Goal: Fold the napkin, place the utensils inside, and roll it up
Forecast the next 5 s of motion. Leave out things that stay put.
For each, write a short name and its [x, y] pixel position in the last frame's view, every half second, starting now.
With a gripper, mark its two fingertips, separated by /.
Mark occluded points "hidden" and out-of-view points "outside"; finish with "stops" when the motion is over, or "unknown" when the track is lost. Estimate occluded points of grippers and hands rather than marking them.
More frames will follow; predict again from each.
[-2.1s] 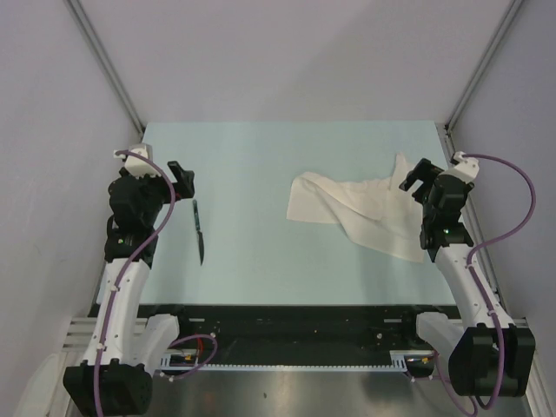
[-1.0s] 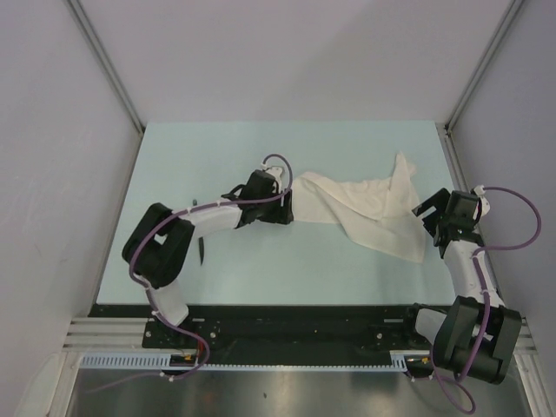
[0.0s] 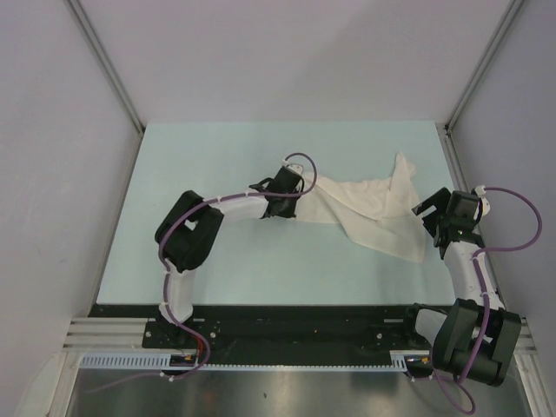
white cloth napkin: [367, 209] [359, 209] [350, 209] [349, 209] [348, 209] [348, 208] [339, 190] [324, 161] [311, 179] [312, 162] [311, 127]
robot's left gripper: [290, 213]/[290, 213] [277, 208]/[277, 208] [258, 188]/[258, 188] [255, 194]/[255, 194] [255, 195]/[255, 195] [255, 195]/[255, 195] [253, 165]/[253, 165] [216, 127]/[216, 127] [210, 106]/[210, 106] [213, 100]/[213, 100] [163, 98]/[163, 98]
robot's right gripper: [417, 208]/[434, 230] [394, 209]/[413, 227] [374, 223]/[396, 236] [387, 248]/[403, 259] [391, 261]/[399, 267] [393, 260]/[393, 260] [406, 190]/[406, 190] [441, 134]/[441, 134] [420, 109]/[420, 109] [414, 98]/[414, 98] [462, 91]/[462, 91]

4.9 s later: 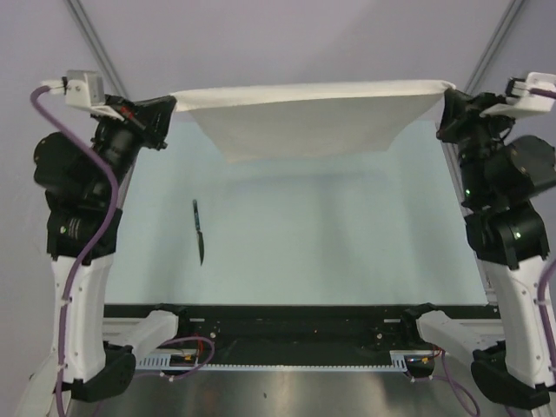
white cloth napkin: [311, 117] [308, 181] [320, 205] [327, 187] [327, 187] [327, 187] [327, 187] [327, 187] [327, 187] [333, 190] [332, 189]
robot's left gripper: [171, 95]/[171, 95] [175, 96]/[175, 96] [227, 143]/[243, 136] [207, 131]/[229, 125] [203, 171]/[226, 168] [197, 162]/[222, 159] stops
robot's right gripper: [452, 88]/[452, 88] [439, 89]/[439, 89] [377, 130]/[394, 134] [386, 149]/[404, 157] [400, 225]/[413, 235] [406, 243]/[413, 248] [407, 242]/[412, 246] [404, 244]/[408, 248] [406, 245]/[406, 245] [425, 247]/[425, 247] [410, 215]/[410, 215]

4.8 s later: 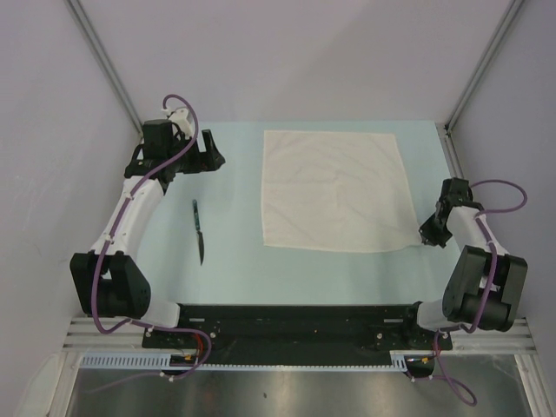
white cloth napkin: [336, 192] [326, 185] [318, 180] [312, 175] [308, 172] stops
robot's left gripper: [199, 162]/[224, 160] [199, 162]/[224, 160] [199, 163]/[224, 161] [199, 163]/[224, 161] [200, 164]/[224, 162] [201, 166]/[225, 164] [201, 167]/[225, 164] [212, 170]/[235, 169] [255, 232]/[272, 232] [263, 234]/[275, 234] [266, 235]/[274, 236]
robot's right gripper: [425, 241]/[425, 241] [364, 185]/[364, 185] [312, 166]/[312, 166] [288, 148]/[288, 148] [275, 137]/[275, 137] [276, 125]/[276, 125] [272, 131]/[272, 131] [270, 126]/[278, 138] [328, 90]/[336, 101] [342, 132]/[350, 141] [340, 141]/[348, 150]

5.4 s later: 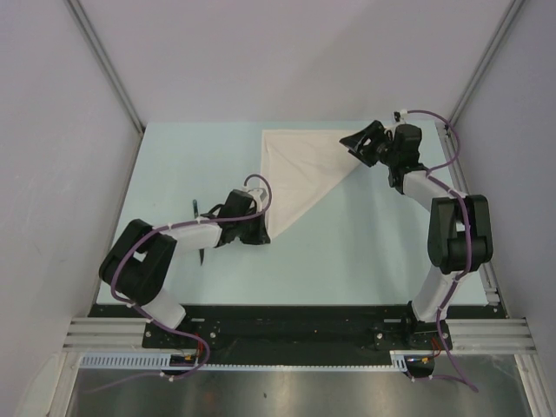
white cloth napkin: [306, 170] [297, 193] [292, 207] [292, 209] [292, 209] [292, 209] [292, 209] [291, 208] [290, 207] stops
robot's left gripper: [269, 241]/[269, 241] [268, 261]/[268, 261] [255, 292]/[272, 296] [240, 191]/[253, 189] [242, 174]/[248, 172] [248, 178]/[251, 177] [249, 177]/[249, 177] [250, 175]/[250, 175] [248, 173]/[248, 173] [246, 171]/[246, 171] [243, 161]/[243, 161]
robot's right gripper: [342, 141]/[349, 149] [343, 146]/[351, 155] [343, 152]/[352, 161] [344, 156]/[354, 164] [351, 161]/[362, 168] [350, 164]/[361, 172] [350, 165]/[361, 172] [350, 167]/[361, 175] stops

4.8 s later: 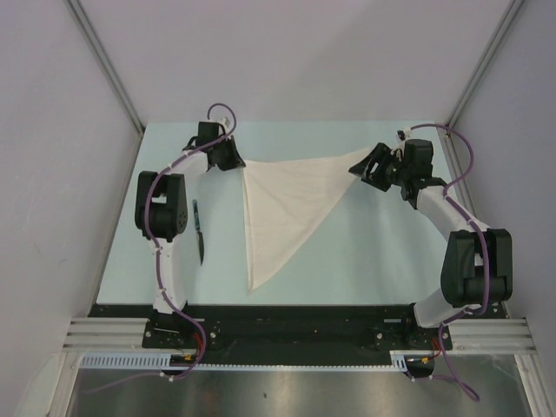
green-handled knife: [198, 232] [198, 232] [198, 232] [198, 232] [198, 232] [198, 231] [228, 206] [276, 196] [296, 198] [303, 203] [306, 206]
robot's left gripper: [244, 165]/[244, 165] [242, 166]/[242, 166] [228, 168]/[245, 163] [194, 199]/[214, 194] [188, 220]/[199, 216] [196, 217]/[196, 217] [223, 194]/[223, 194] [289, 178]/[289, 178] [308, 187]/[308, 187] [313, 193]/[313, 193] [318, 196]/[318, 196]
robot's right gripper: [350, 170]/[362, 178] [350, 171]/[362, 178] [351, 173]/[362, 181] [357, 176]/[369, 184] [359, 178]/[370, 186] [359, 178]/[370, 186] [360, 178]/[371, 186] [363, 177]/[374, 185] [365, 180]/[376, 188] stops

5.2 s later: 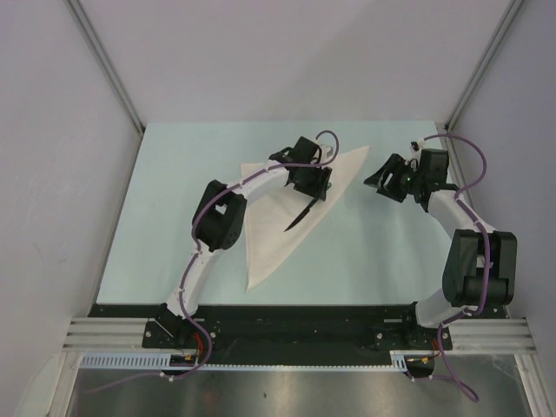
white cloth napkin: [288, 203] [288, 203] [288, 203] [288, 203] [288, 203] [288, 203] [287, 203] [287, 203] [284, 206] [281, 209] [279, 212]
robot's left gripper: [313, 195]/[325, 199] [298, 175]/[319, 183] [248, 174]/[272, 179] [248, 175]/[271, 180] [247, 178]/[270, 182] stops
robot's right gripper: [366, 182]/[377, 190] [364, 170]/[375, 179] [367, 154]/[375, 161] [367, 148]/[374, 154] [368, 150]/[371, 154] [368, 150]/[369, 152] [365, 150]/[365, 150] [350, 145]/[350, 145] [318, 167]/[318, 167] [308, 189]/[308, 189] [300, 203]/[300, 203]

